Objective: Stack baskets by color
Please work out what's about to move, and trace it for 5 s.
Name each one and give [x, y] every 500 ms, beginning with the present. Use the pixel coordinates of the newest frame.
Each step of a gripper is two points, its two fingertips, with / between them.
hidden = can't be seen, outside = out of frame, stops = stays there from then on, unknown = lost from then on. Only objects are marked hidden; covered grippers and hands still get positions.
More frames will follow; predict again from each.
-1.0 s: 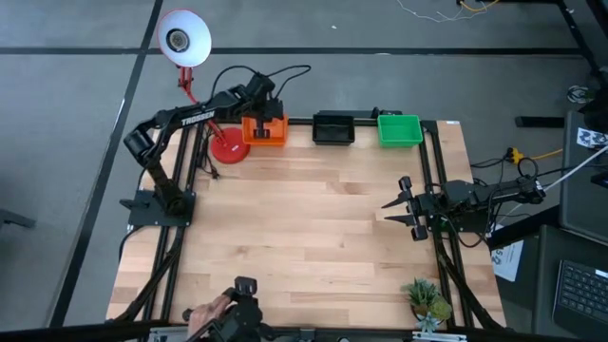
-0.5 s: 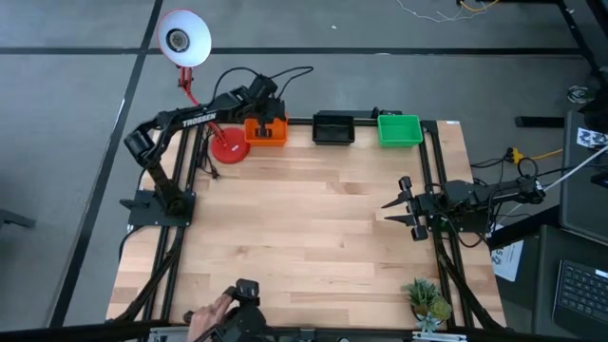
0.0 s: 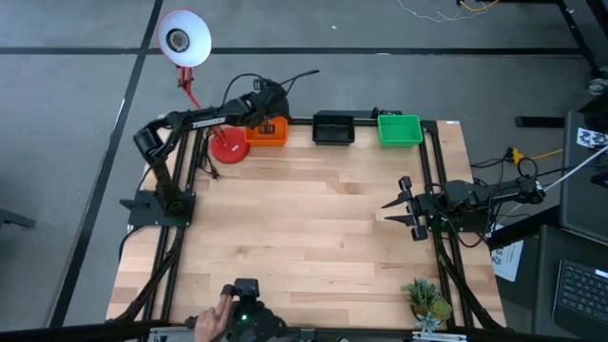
robot's left gripper: [270, 98]/[270, 102] [272, 98]/[272, 102] [277, 119]/[279, 124] [265, 166]/[267, 171] [261, 180]/[262, 184] [243, 194]/[244, 199] stops

